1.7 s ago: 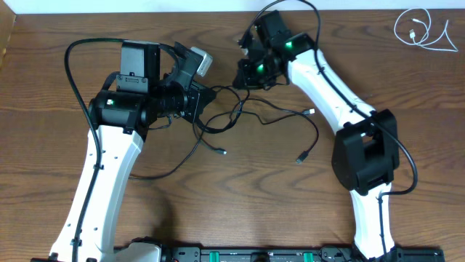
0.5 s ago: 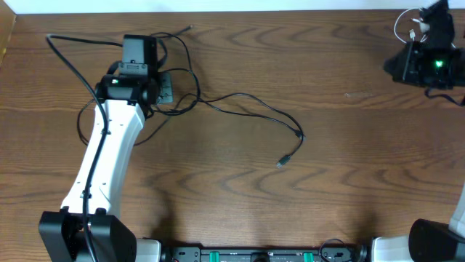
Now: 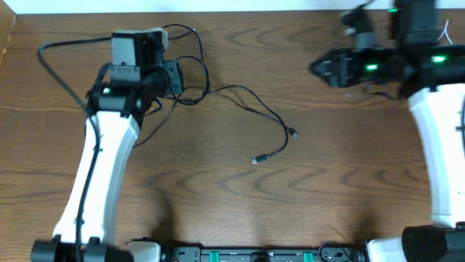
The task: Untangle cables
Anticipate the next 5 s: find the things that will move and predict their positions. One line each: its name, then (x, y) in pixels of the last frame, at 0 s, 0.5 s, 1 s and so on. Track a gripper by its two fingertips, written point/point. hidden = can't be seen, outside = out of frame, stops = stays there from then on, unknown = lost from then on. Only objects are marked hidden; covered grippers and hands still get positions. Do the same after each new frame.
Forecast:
long black cable: (196, 102) (190, 111) (186, 115) (185, 115) (180, 116) (201, 129) (222, 135) stops
short black cable: (212, 82) (208, 82) (204, 82) (203, 83) (201, 83) (235, 103) (253, 120) (246, 132) stops
robot's left gripper: (176, 72)/(177, 72) (178, 55)/(179, 54) (177, 58)/(177, 57) (187, 62)/(187, 61) (184, 48)/(184, 47) (147, 46)/(148, 45) (128, 55)/(129, 54) (192, 74)/(193, 74) (218, 92)/(224, 92) (231, 97)/(245, 104) (231, 104)/(244, 111)
robot's right gripper: (314, 68)/(328, 65) (227, 84)/(240, 73) (195, 92)/(209, 77) (189, 85)/(200, 74) (201, 82)/(201, 82) (272, 87)/(272, 87) (305, 85)/(305, 85) (303, 110)/(309, 110) (317, 107)/(341, 109) (315, 102)/(341, 104) (315, 103)/(340, 105)

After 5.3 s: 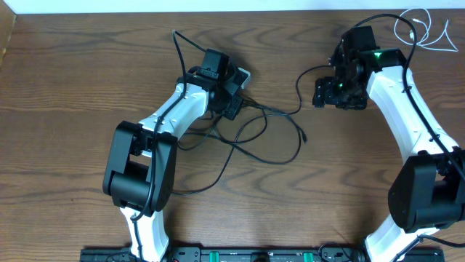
long black cable: (224, 132) (222, 128) (216, 124) (209, 120) (209, 111) (149, 127) (161, 134) (172, 140) (182, 146) stops
short black cable: (243, 131) (240, 117) (233, 106) (227, 95) (227, 82) (167, 87) (189, 96) (211, 104) (229, 111) (232, 112) (235, 112)
robot's left gripper: (237, 106)/(238, 107) (230, 69)/(232, 69) (228, 62)/(230, 62) (228, 57)/(229, 57) (174, 34)/(175, 34) (101, 16)/(103, 15) (170, 52)/(171, 52) (202, 70)/(203, 71) (204, 76)/(205, 77) stops
robot's right gripper: (314, 102)/(339, 104) (274, 88)/(291, 87) (244, 80)/(257, 79) (228, 84)/(247, 88) (271, 103)/(271, 103) (326, 98)/(326, 98) (271, 86)/(281, 82) (230, 77)/(242, 63) (214, 80)/(228, 66) (210, 59)/(224, 46) (188, 70)/(198, 61)

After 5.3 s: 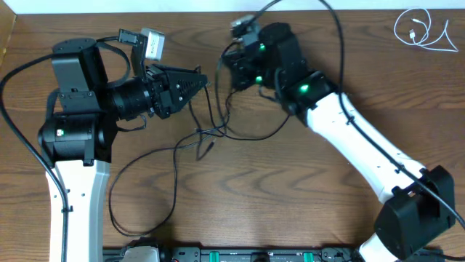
long black cable: (182, 146) (233, 136) (265, 127) (270, 123) (270, 122) (270, 121) (271, 116) (272, 103) (267, 91) (242, 81) (255, 90)
short black cable: (236, 113) (294, 101) (321, 92) (325, 87) (326, 86) (327, 87) (327, 86) (328, 83) (312, 80) (232, 77) (200, 81)
robot's left gripper: (196, 74)/(204, 78) (165, 74)/(177, 73) (182, 76)/(198, 79) (230, 98)/(246, 108) (235, 111)/(250, 120) (239, 110)/(251, 119) (239, 103)/(252, 112) (246, 109)/(247, 110) (182, 65)/(183, 65) (123, 37)/(125, 37) (90, 39)/(109, 37)
robot's right gripper: (232, 62)/(232, 62) (297, 50)/(297, 50) outside (331, 4)/(331, 4) (335, 8)/(335, 8) (337, 12)/(337, 12) (337, 13)/(337, 13) (337, 16)/(337, 16) (376, 23)/(376, 23) (425, 46)/(425, 46) (436, 73)/(437, 73)

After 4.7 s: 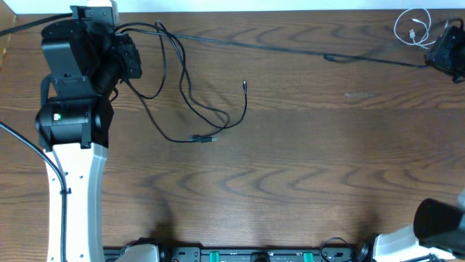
long black cable: (232, 76) (270, 98) (272, 98) (272, 98) (272, 98) (272, 98) (272, 98) (273, 102) (274, 110) (273, 108) (249, 100)
short black cable: (200, 76) (200, 84) (203, 84) (203, 84) (203, 84) (203, 84) (203, 84) (203, 84) (204, 88) (205, 91) (205, 94)
robot's left gripper: (121, 37)/(124, 37) (90, 39)/(109, 37) (142, 51)/(158, 51) (182, 63)/(200, 63) (184, 73)/(201, 67) (187, 73)/(202, 64) (188, 76)/(202, 67) (185, 91)/(196, 85) (197, 103)/(198, 103) (180, 81)/(181, 80) (139, 62)/(140, 62)
robot's right gripper: (431, 56)/(431, 56) (429, 73)/(437, 77) (395, 65)/(419, 72) (376, 64)/(403, 69) (373, 64)/(401, 69) (373, 67)/(400, 72) (371, 70)/(398, 75) (365, 79)/(391, 84) (361, 80)/(386, 84) (333, 77)/(358, 76) (272, 70)/(295, 64)

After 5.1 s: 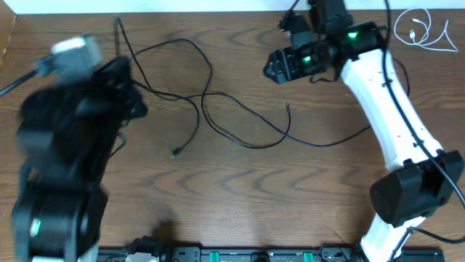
long black cable: (243, 98) (222, 102) (222, 103) (222, 104) (228, 105) (238, 107) (247, 109) (240, 111) (236, 113) (236, 113) (240, 113)
short black cable: (205, 95) (214, 106) (214, 106) (214, 106) (214, 97) (214, 86) hidden hidden (448, 49) (450, 75) (450, 79)
robot's left gripper: (123, 59)/(125, 59) (73, 66)/(75, 65) (80, 68)/(82, 67) (82, 69)/(84, 68) (84, 69)/(86, 69) (109, 59)/(111, 58) (111, 72)/(113, 71) (63, 88)/(64, 87) (60, 91)/(61, 90) (67, 90)/(68, 89) (116, 88)/(117, 87)
robot's right gripper: (264, 73)/(286, 67) (236, 81)/(257, 75) (213, 107)/(231, 105) (203, 114)/(218, 114) (208, 113)/(212, 113) (266, 50)/(266, 50) outside outside outside (457, 31)/outside (388, 62)/(421, 68)

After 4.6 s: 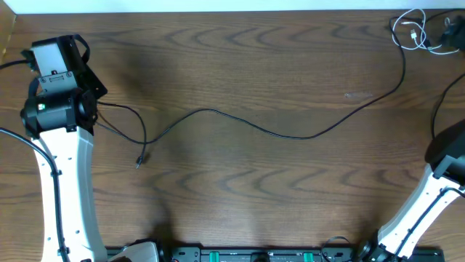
long black cable: (236, 113) (241, 113) (247, 113) (247, 115) (238, 130) (264, 120) (280, 119) (287, 129) (294, 140) (280, 142) (280, 151)
short black cable: (450, 76) (450, 79) (450, 80) (450, 80) (450, 87) stops
robot's left gripper: (74, 88)/(75, 87) (123, 86)/(124, 86) (141, 84)/(142, 84) (143, 84)/(144, 84) (144, 84)/(146, 83) (199, 54)/(200, 54) (254, 68)/(256, 68) (272, 145)/(273, 145) (285, 154)/(300, 164) (211, 78)/(242, 90) (177, 72)/(210, 78)
robot's right gripper: (440, 37)/outside (385, 70)/(415, 76) (382, 72)/(410, 75) (384, 69)/(393, 71) (346, 86)/(346, 86) (324, 68)/(324, 68) (317, 69)/(317, 69) (332, 66)/(332, 66) (359, 63)/(359, 63) (296, 70)/(296, 70) (254, 134)/(256, 132)

